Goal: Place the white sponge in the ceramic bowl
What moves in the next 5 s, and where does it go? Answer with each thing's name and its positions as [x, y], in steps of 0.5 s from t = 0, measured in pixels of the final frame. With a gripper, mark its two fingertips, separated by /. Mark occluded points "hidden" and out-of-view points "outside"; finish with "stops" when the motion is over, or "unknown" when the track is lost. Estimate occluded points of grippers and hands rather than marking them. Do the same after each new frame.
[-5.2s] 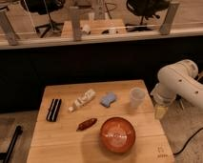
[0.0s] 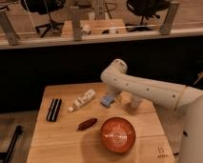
robot gripper with yellowish fingers: [120, 103]/[113, 97] [119, 104]/[113, 97] [119, 104]/[113, 97] [118, 105]/[113, 98] [118, 105]/[112, 98] [118, 106]/[112, 98] [117, 106]/[112, 98] [117, 107]/[112, 99] [116, 107]/[112, 99] stops

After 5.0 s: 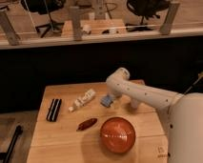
robot gripper with yellowish fingers: [115, 108]/[112, 100] [115, 108]/[111, 99] [115, 108]/[111, 99] [115, 108]/[111, 98] [115, 108]/[111, 98] [115, 107]/[111, 98] [115, 107]/[111, 97] [115, 107]/[111, 97] stops

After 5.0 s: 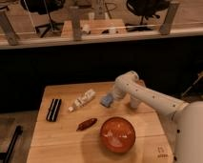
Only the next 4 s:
robot gripper with yellowish fingers: [115, 106]/[110, 96] [114, 107]/[109, 96] [113, 107]/[109, 97] [112, 107]/[108, 97] [111, 108]/[107, 98] [110, 108]/[107, 99] [109, 109]/[106, 99] [108, 109]/[106, 100] [107, 109]/[105, 100]

